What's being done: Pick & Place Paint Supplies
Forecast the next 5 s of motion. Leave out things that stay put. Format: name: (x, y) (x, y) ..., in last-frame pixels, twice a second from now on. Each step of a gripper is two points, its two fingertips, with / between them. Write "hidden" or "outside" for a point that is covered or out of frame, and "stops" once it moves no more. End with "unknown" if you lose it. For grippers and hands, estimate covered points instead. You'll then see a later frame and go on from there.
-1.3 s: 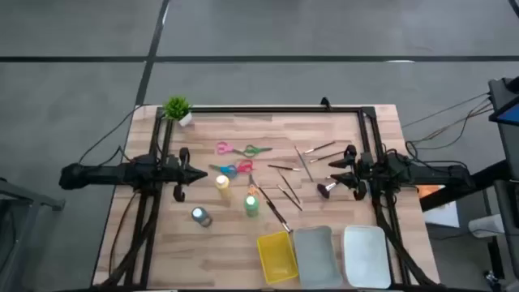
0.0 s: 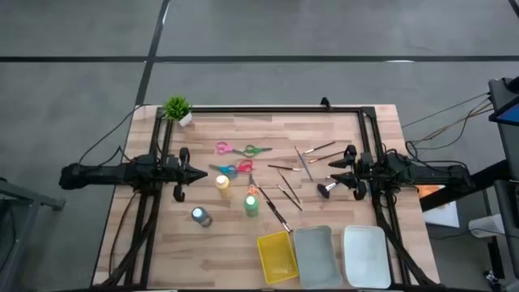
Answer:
robot's left gripper: (208, 175)/(208, 175) (208, 175)/(208, 175) (207, 175)/(207, 175) (186, 156)/(186, 156) (205, 163)/(205, 163) (223, 170)/(223, 170) (218, 162)/(219, 163) (221, 170)/(223, 182) stops

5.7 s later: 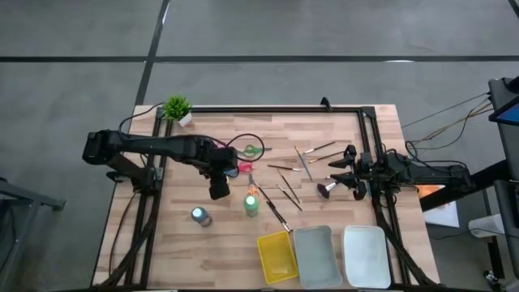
yellow paint bottle: (224, 188) hidden (230, 197) (244, 224) (256, 246) hidden hidden hidden hidden hidden hidden
robot's left gripper: (223, 175)/(224, 181) (224, 175)/(226, 181) (225, 187)/(227, 193) (230, 217)/(233, 223) (253, 236)/(255, 243) (266, 250)/(268, 258) (268, 255)/(269, 262) (265, 257)/(267, 265) (264, 258)/(265, 265) stops

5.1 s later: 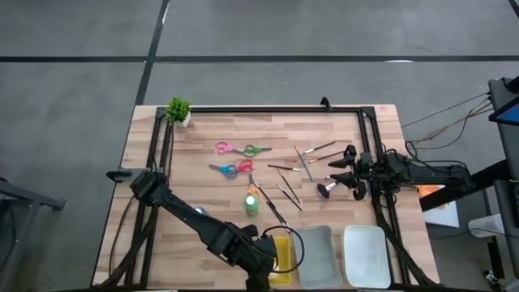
robot's left gripper: (263, 258)/(266, 269) (255, 251)/(258, 261) (254, 216)/(260, 225) (252, 202)/(257, 211) (247, 195)/(254, 208) (246, 188)/(256, 207) (242, 191)/(251, 210) (248, 190)/(256, 209) (248, 190)/(255, 209) (246, 193)/(254, 211) (249, 196)/(254, 208)

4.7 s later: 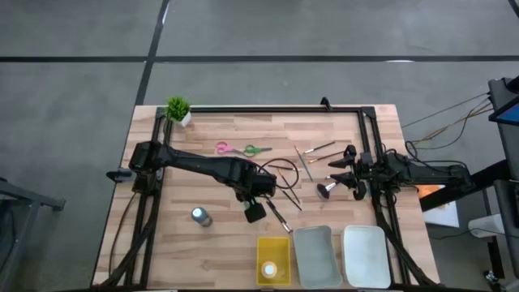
green paint bottle: (251, 206) (251, 206) (251, 206) hidden (264, 231) (272, 241) (272, 244) (272, 246) stops
robot's left gripper: (248, 193)/(255, 210) (249, 197)/(254, 207) (250, 197)/(254, 207) (252, 201)/(257, 211) (257, 220)/(260, 233) (266, 229)/(268, 243) (272, 235)/(272, 249) (272, 238)/(272, 251) (269, 236)/(270, 249) stops

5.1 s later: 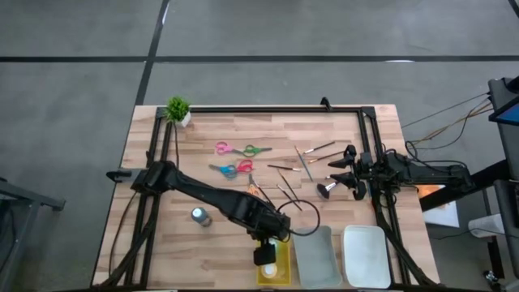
robot's left gripper: (270, 233)/(271, 251) (267, 224)/(270, 244) (247, 212)/(254, 230) (231, 195)/(239, 211) (201, 192)/(214, 204) (190, 194)/(204, 204) (194, 204)/(207, 214) (193, 210)/(206, 219) (196, 212)/(207, 221) (198, 214)/(206, 220) (204, 215)/(212, 221)

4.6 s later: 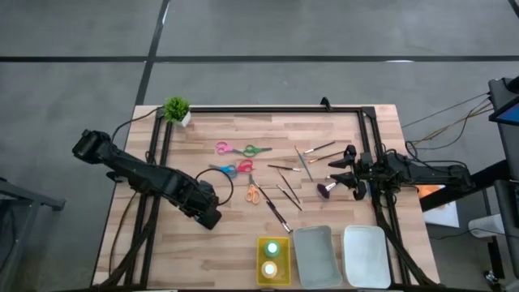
dark gray paint bottle: (201, 217) hidden hidden hidden hidden hidden hidden hidden hidden (268, 215) (268, 215)
robot's left gripper: (199, 214)/(208, 220) (205, 214)/(214, 220) (222, 208)/(229, 216) (246, 206)/(252, 215) (259, 206)/(264, 215) (260, 206)/(265, 215) (261, 205)/(268, 216) (260, 205)/(268, 218) (255, 202)/(264, 216) (257, 194)/(259, 212) (239, 194)/(239, 195)

